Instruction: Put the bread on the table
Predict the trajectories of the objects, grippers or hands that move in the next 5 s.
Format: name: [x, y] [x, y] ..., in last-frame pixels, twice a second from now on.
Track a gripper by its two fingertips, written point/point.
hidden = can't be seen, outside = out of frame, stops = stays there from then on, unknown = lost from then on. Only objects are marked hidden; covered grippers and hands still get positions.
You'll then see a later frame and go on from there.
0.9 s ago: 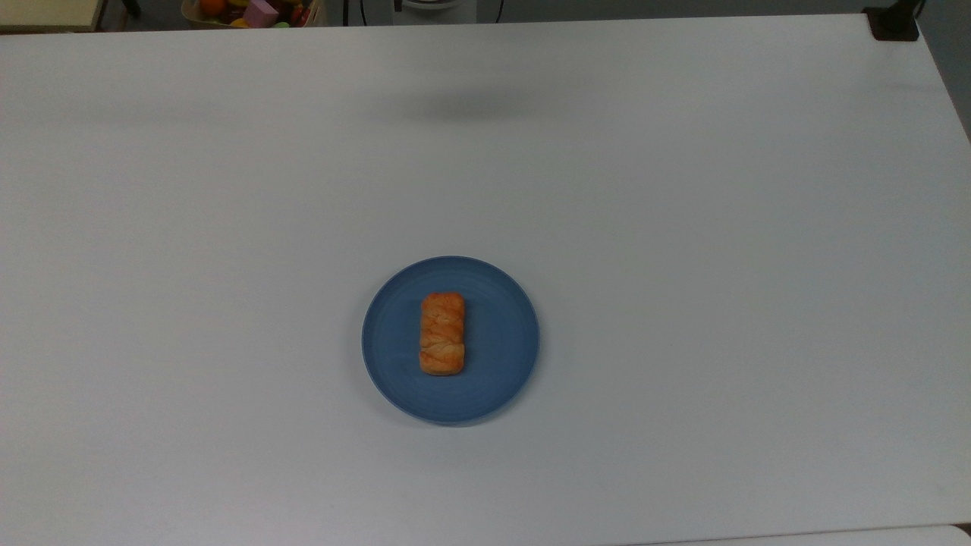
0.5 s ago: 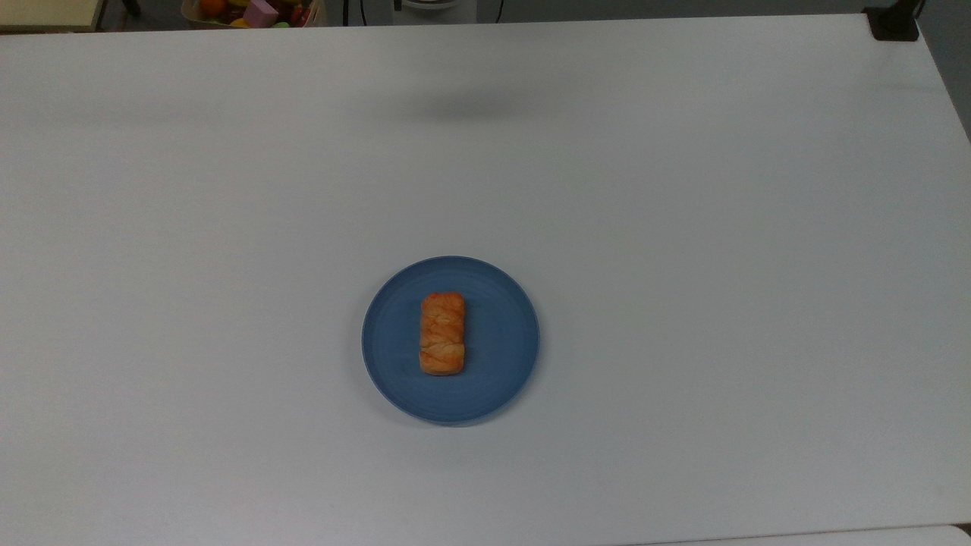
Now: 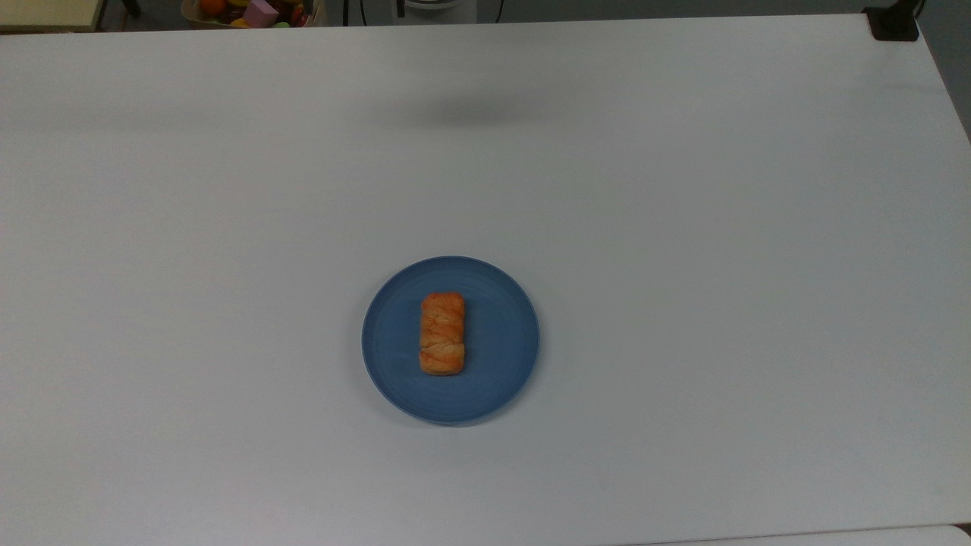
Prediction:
golden bread pastry: [443, 334] [443, 334] [443, 334] [443, 334] [443, 334] [443, 334] [442, 336] [442, 335] [431, 311] [340, 298] [223, 297]
gripper: [313, 13]/[397, 16] [326, 83]/[409, 91] [336, 173]/[414, 187] [374, 250]/[447, 263] [391, 293]/[462, 304] [401, 325]/[469, 334] [414, 334]/[468, 341] [428, 341]/[455, 344] [420, 313]/[449, 316] [335, 305]/[366, 306] [208, 300]/[239, 301]

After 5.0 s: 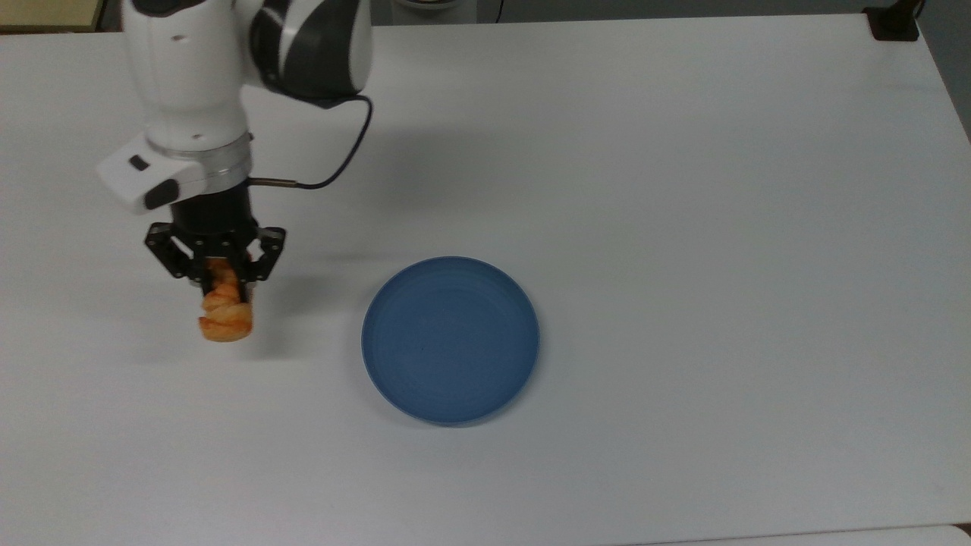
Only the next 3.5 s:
golden bread pastry: [225, 296] [191, 329] [182, 345] stops
gripper: [213, 300]/[244, 301] [167, 338]/[197, 340] [156, 343]/[197, 347] [131, 336]/[206, 344] [123, 294]/[207, 301] [269, 180]/[354, 185] [343, 56]/[427, 59] [324, 2]/[406, 9]

